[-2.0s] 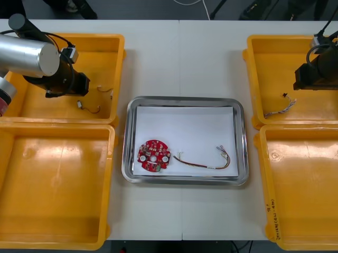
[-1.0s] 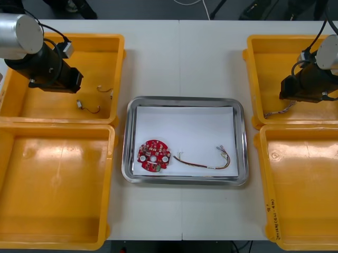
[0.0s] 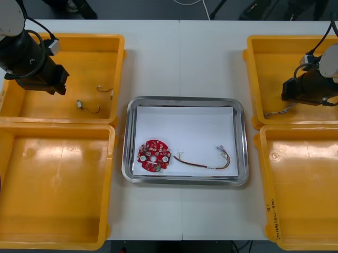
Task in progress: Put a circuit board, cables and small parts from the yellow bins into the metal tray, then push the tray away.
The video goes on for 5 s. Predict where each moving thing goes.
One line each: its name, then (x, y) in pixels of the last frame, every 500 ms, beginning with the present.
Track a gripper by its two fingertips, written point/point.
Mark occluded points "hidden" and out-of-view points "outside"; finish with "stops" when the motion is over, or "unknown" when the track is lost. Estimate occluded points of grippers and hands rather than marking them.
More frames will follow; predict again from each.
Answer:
small silver motor with thin wire: (88, 107) (88, 107) (88, 107) (88, 107) (88, 107) (88, 107) (88, 107) (87, 108) (86, 109) (76, 108) (75, 101)
twisted white cable with black connector: (281, 107) (281, 107) (283, 104) (288, 97) (296, 90) stops
robot's left gripper: (63, 93)/(55, 93) (68, 90)/(52, 89) (71, 86)/(54, 87) (80, 95)/(65, 96) (84, 104)/(69, 105) (88, 104)/(73, 105) (89, 106)/(74, 106) (86, 106)/(75, 106) (82, 106)/(79, 106) (72, 105)/(68, 105) (67, 98)/(62, 97)
robot's right gripper: (283, 99)/(294, 101) (290, 99)/(291, 100) (295, 97)/(297, 97) (303, 78)/(304, 78) (315, 71)/(316, 71) (315, 71)/(318, 70) (307, 76)/(324, 75) (302, 74)/(319, 76) (311, 71)/(328, 77) (318, 58)/(335, 66) (309, 61)/(320, 73)

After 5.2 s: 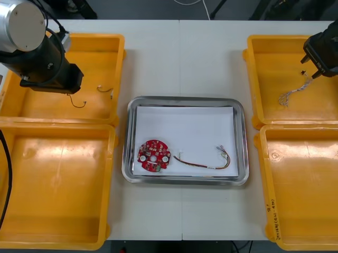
small silver motor with thin wire: (75, 98) (109, 96) (135, 113) (144, 118) (154, 124) (160, 128) stops
twisted white cable with black connector: (297, 89) (297, 89) (297, 89) (297, 89) (297, 89) (299, 85) (311, 74) (319, 66) (306, 63) (287, 71) (258, 87)
robot's left gripper: (72, 91)/(67, 91) (104, 91)/(100, 91) (130, 106)/(126, 105) (148, 109)/(144, 108) (154, 117)/(151, 117) (156, 121)/(153, 120) (160, 123)/(150, 121) (163, 124)/(148, 121) (156, 116)/(139, 113) (130, 95)/(112, 94) (110, 82)/(92, 85)
robot's right gripper: (303, 64)/(312, 77) (299, 71)/(307, 84) (297, 81)/(304, 94) (289, 85)/(296, 98) (288, 93)/(290, 97) (290, 91)/(290, 91) (304, 78)/(305, 78) (322, 64)/(323, 65) (306, 59)/(306, 60) (294, 75)/(295, 75) (261, 88)/(261, 87)

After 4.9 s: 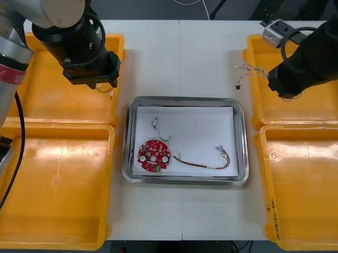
twisted white cable with black connector: (267, 82) (224, 105) (202, 119) (204, 121) (202, 124) (201, 126) stops
robot's left gripper: (114, 85)/(96, 86) (94, 79)/(75, 82) (85, 75)/(67, 76) (87, 77)/(71, 73) (94, 73)/(81, 66) (95, 78)/(85, 68) (97, 79)/(87, 69) (99, 84)/(89, 74) (96, 89)/(87, 78) (99, 91)/(90, 80) (100, 93)/(92, 81)
robot's right gripper: (269, 87)/(270, 87) (230, 104)/(230, 103) (208, 117)/(208, 116) (207, 118)/(208, 118) (204, 124)/(204, 124) (203, 130)/(204, 122) (202, 134)/(204, 118) (211, 134)/(213, 118) (226, 118)/(232, 101) (240, 95)/(254, 83) (281, 99)/(300, 92)

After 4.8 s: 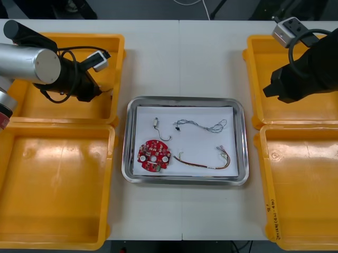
robot's left gripper: (100, 92)/(91, 81) (101, 95)/(92, 83) (103, 95)/(95, 84) (101, 89)/(101, 89) (103, 90)/(103, 90) (90, 87)/(90, 87) (87, 77)/(87, 77) (94, 81)/(84, 72) (104, 86)/(95, 76) (106, 88)/(97, 78) (110, 90)/(101, 80)
robot's right gripper: (265, 93)/(283, 85) (308, 112)/(330, 107) (335, 127)/outside outside outside outside outside outside outside (337, 129)/outside (337, 129)/outside

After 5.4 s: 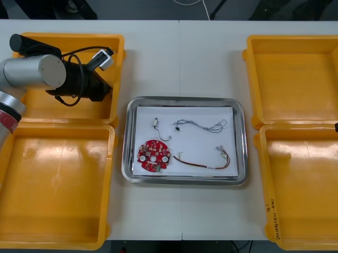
small silver motor with thin wire: (108, 90) (107, 85) (101, 87) (91, 86) (70, 86) (63, 88) stops
robot's left gripper: (109, 88)/(104, 83) (107, 85)/(107, 85) (102, 88)/(102, 88) (88, 84)/(88, 83) (65, 84)/(64, 84) (60, 88)/(56, 85) (64, 91)/(53, 82) (64, 94)/(54, 84) (63, 85)/(50, 78) (67, 86)/(52, 81) (64, 87)/(48, 85)

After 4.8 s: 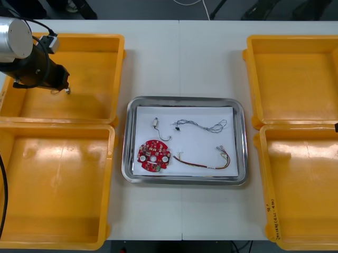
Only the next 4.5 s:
small silver motor with thin wire: (61, 90) (61, 90) (61, 90) hidden hidden hidden hidden (65, 87) (72, 71) (104, 66)
robot's left gripper: (66, 86)/(50, 84) (66, 89)/(50, 88) (71, 88)/(55, 87) (75, 89)/(60, 88) (76, 90)/(61, 90) (70, 90)/(67, 90) (72, 90)/(69, 90) (74, 89)/(71, 89) (82, 72)/(78, 72) (112, 68)/(109, 67)

